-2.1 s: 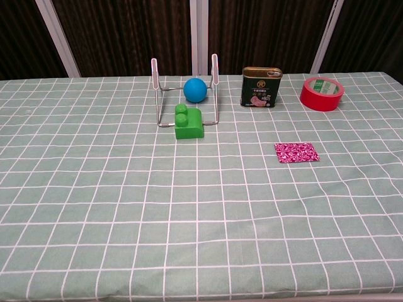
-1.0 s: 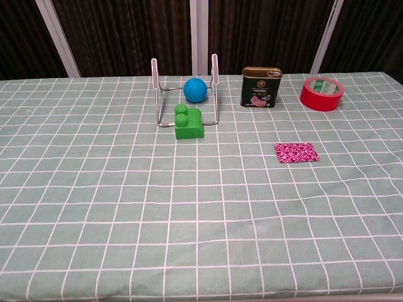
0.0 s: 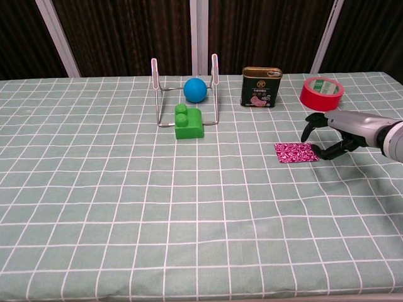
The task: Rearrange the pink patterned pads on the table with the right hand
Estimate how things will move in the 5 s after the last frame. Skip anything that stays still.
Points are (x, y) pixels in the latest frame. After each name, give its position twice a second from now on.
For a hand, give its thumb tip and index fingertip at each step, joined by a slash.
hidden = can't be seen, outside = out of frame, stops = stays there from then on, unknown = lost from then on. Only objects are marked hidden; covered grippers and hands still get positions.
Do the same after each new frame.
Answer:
pink patterned card: (297, 152) (295, 155) (295, 163) (295, 164) (295, 165) (300, 176) (305, 189) (305, 189) (301, 190) (288, 192) (268, 197)
pink patterned card: hidden (295, 154) (295, 159) (295, 160) (295, 162) (299, 173) (303, 186) stops
right robot hand: (312, 146)/(303, 140) (303, 152)/(295, 148) (304, 173)/(293, 167) (307, 158)/(297, 153) (300, 157)/(292, 153) (307, 170)/(296, 164) (316, 183)/(304, 176) (330, 183)/(317, 177) (335, 190)/(322, 183) (326, 196)/(312, 187) (305, 201)/(292, 193)

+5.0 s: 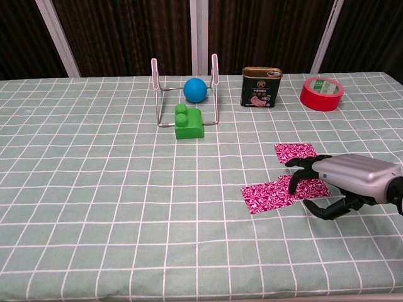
pink patterned card: (268, 197) (253, 198) stops
pink patterned card: (297, 153) (297, 153) (297, 153) (297, 153) (297, 153) (297, 152) (292, 150) (272, 159) (253, 184) (251, 194) (249, 195)
right robot hand: (305, 201)/(292, 193) (293, 198)/(281, 186) (299, 168)/(289, 143) (297, 162)/(283, 137) (298, 164)/(288, 142) (298, 164)/(289, 142) (297, 160)/(285, 139) (280, 169)/(266, 148) (261, 195)/(248, 172) (256, 206)/(247, 181) (254, 207)/(242, 181)

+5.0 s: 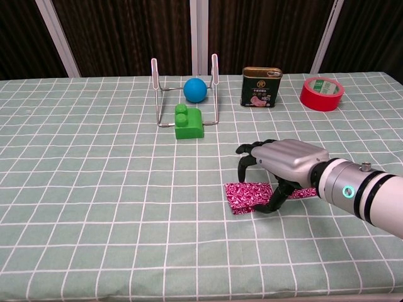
pink patterned card: (303, 186) (303, 186) (303, 186) (303, 186) (303, 186) (302, 181) (291, 177) (252, 189) (251, 195) (252, 199) (252, 199)
right robot hand: (254, 207)/(242, 181) (258, 208)/(242, 179) (293, 196)/(279, 167) (309, 199)/(296, 170) (306, 201)/(295, 173) (306, 195)/(295, 168) (296, 190)/(285, 164) (258, 202)/(246, 176) (257, 208)/(244, 181) (277, 196)/(262, 165) (345, 138)/(332, 98)

